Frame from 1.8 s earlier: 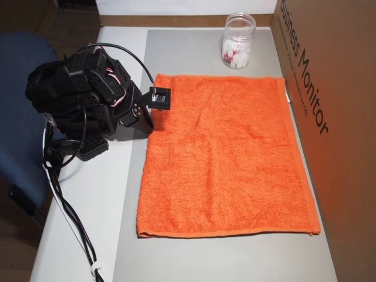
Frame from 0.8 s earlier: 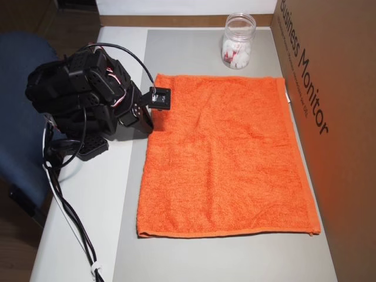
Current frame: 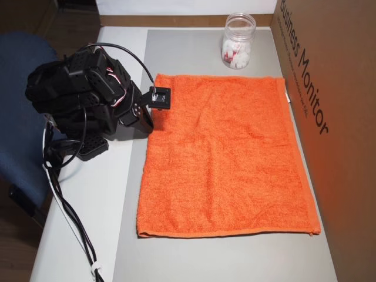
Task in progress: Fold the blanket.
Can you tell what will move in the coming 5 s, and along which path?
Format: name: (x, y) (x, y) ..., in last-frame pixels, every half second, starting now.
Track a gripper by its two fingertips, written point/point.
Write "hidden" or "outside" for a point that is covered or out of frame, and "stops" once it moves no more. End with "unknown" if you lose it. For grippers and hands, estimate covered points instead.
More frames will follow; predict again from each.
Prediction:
black robot gripper: (152, 130)/(150, 129) (153, 129)/(150, 128) (151, 123)/(149, 122) (154, 104)/(151, 104) (143, 83)/(140, 83) (144, 63)/(141, 62) (147, 53)/(141, 48) (154, 56)/(140, 47) (161, 59)/(141, 52) (165, 66)/(145, 59) (167, 76)/(149, 69)

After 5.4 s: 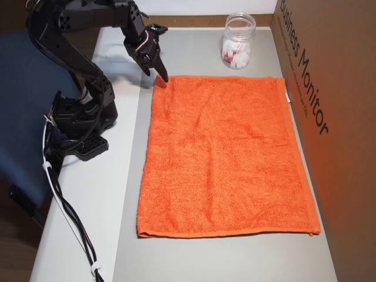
black robot gripper: (167, 82)/(149, 76) (168, 84)/(150, 78) (169, 86)/(152, 80) (169, 87)/(154, 81) (168, 88)/(158, 83) (165, 87)/(158, 83) (162, 86)/(159, 82) (163, 80)/(159, 77) (169, 69)/(165, 66) (175, 64)/(172, 62) (182, 59)/(179, 58)

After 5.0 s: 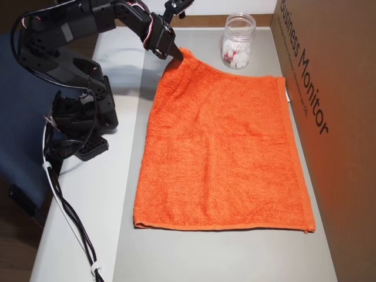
orange towel: (222, 151) (223, 151) (224, 152) (228, 155) (232, 158) (236, 164) (238, 168) (241, 171) (244, 174) (246, 174) (246, 175)
black robot gripper: (182, 59)/(179, 58) (194, 62)/(190, 60) (199, 66)/(196, 64) (216, 70)/(212, 68) (237, 70)/(234, 67) (250, 87)/(248, 83) (258, 107)/(257, 102) (270, 118)/(269, 113) (286, 126)/(283, 120) (295, 135)/(293, 127) (300, 151)/(297, 142)

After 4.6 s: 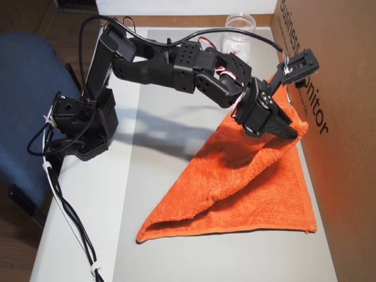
black robot gripper: (297, 137)/(294, 129) (301, 155)/(298, 146) (302, 171)/(299, 162) (301, 183)/(297, 172) (298, 190)/(295, 178) (300, 207)/(299, 188) (298, 204)/(298, 182) (287, 203)/(290, 178) (259, 202)/(269, 175) (228, 198)/(240, 172) (193, 198)/(208, 171)

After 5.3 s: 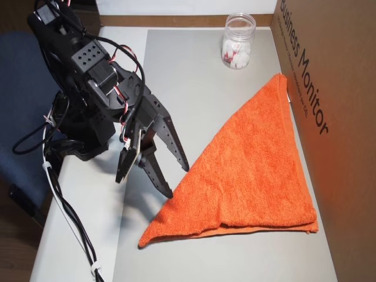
orange towel: (246, 177) (246, 177) (246, 177) (246, 177) (246, 177) (246, 177) (246, 177) (246, 177) (246, 178) (245, 179) (239, 181)
black robot gripper: (172, 197)/(188, 171) (150, 216)/(164, 202) (140, 220)/(153, 214) (142, 221)/(156, 216) (148, 223)/(162, 216) (148, 224)/(162, 218) (147, 227)/(161, 224) (147, 231)/(160, 230) (147, 235)/(159, 234) (145, 237)/(158, 233) (137, 237)/(150, 233)

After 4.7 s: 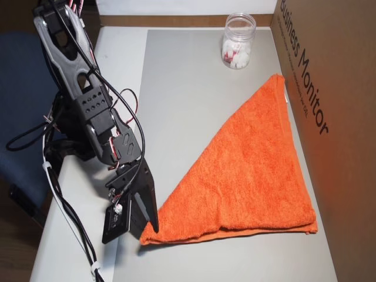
orange towel: (244, 179) (235, 183) (226, 187) (229, 186) (233, 183) (241, 172) (246, 160) (247, 150) (248, 146) (250, 144) (252, 144)
black robot gripper: (145, 238)/(157, 233) (133, 236)/(145, 233) (121, 234)/(132, 234) (137, 228)/(147, 225) (152, 206)/(164, 200) (176, 162)/(179, 149) (199, 112)/(195, 95) (222, 71)/(215, 56) (244, 61)/(238, 49) (263, 56)/(257, 46) (276, 56)/(271, 48)

